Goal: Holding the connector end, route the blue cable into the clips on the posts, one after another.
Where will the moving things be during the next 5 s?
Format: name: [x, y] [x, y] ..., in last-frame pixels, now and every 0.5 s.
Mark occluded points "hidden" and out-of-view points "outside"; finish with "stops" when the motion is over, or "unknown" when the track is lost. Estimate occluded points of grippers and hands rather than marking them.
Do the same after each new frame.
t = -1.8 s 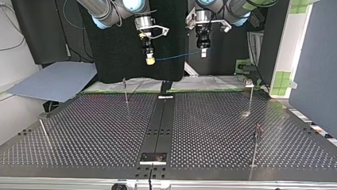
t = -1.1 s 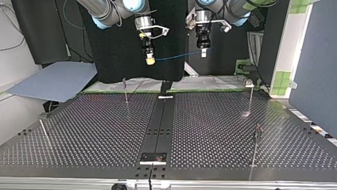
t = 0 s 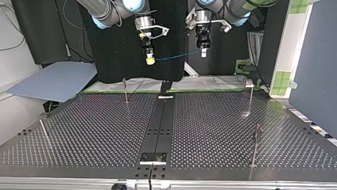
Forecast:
blue cable: [182, 55] [182, 55] [182, 55] [182, 55] [182, 55] [182, 53] [183, 50] [183, 50] [185, 53] [188, 56] [190, 60]
robot's left gripper: [203, 55] [203, 55] [203, 55] [203, 55] [203, 55] [203, 53] [203, 53] [203, 53] [207, 54] [212, 56] [215, 65]
robot's right gripper: [151, 60] [151, 60] [151, 60] [151, 60] [151, 60] [152, 55] [152, 52] [152, 52] [152, 55] [153, 63] [155, 68]

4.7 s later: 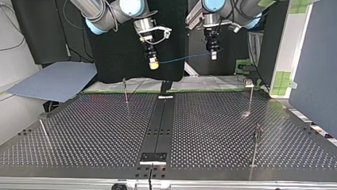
blue cable: [189, 57] [192, 65] [198, 76] [208, 83] [214, 90] [219, 96] [224, 100] [229, 105] [232, 108] [233, 110] [235, 112]
robot's left gripper: [213, 57] [218, 71] [231, 80] [243, 82] [245, 88] [257, 105] [273, 114] [278, 121] [276, 124] [276, 133] [276, 135]
robot's right gripper: [154, 64] [154, 73] [160, 82] [168, 89] [175, 95] [182, 101] [191, 110] [198, 110] [196, 115] [194, 119] [200, 120]

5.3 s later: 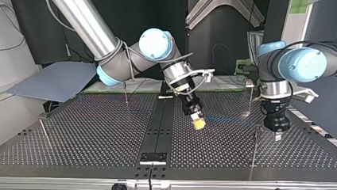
blue cable: [235, 113] [236, 114] [235, 117] [232, 118] stops
robot's left gripper: [277, 137] [279, 142] [281, 148] [276, 147] [276, 147] [272, 142] [270, 131] [262, 115] [266, 115] [269, 111] [264, 116]
robot's right gripper: [200, 121] [197, 124] [188, 129] [179, 134] [178, 134] [176, 135] [176, 134] [176, 134] [176, 134] stops

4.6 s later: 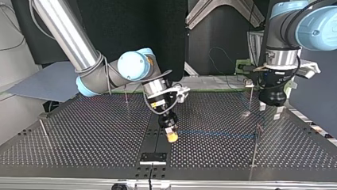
robot's left gripper: [269, 112] [263, 117] [262, 118] [262, 118] [252, 118] [243, 127] [230, 124] [228, 133] [231, 138] [234, 144] [235, 141]
robot's right gripper: [174, 134] [173, 134] [173, 134] [174, 133] [174, 132] [177, 133] [181, 135] stops

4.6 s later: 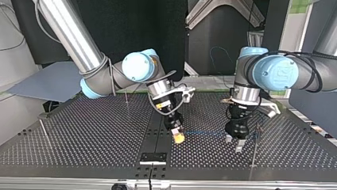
blue cable: [233, 118] [232, 118] [232, 118] [232, 118] [232, 118] [232, 118] [230, 115] [227, 112] [225, 109] [223, 107] [222, 105]
robot's left gripper: [233, 144] [235, 140] [233, 140] [232, 140] [233, 140] [233, 140] [223, 132] [213, 125] [205, 114] [190, 103] [184, 98]
robot's right gripper: [180, 135] [179, 135] [178, 135] [179, 134] [178, 134] [178, 134] [173, 131] [168, 120] [160, 110] [159, 104] [153, 97]

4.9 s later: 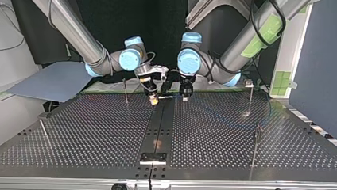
blue cable: [222, 105] [221, 103] [220, 101] [217, 100] [214, 98] [212, 97] [210, 97] [208, 96] [205, 96] stops
robot's left gripper: [184, 98] [182, 93] [179, 87] [171, 79] [163, 73] [161, 68] [157, 66] [150, 67] [145, 71] [142, 69] [141, 70]
robot's right gripper: [155, 98] [152, 91] [148, 86] [143, 82] [139, 73] [134, 69] [127, 68] [120, 65] [116, 66] [113, 67] [107, 67]

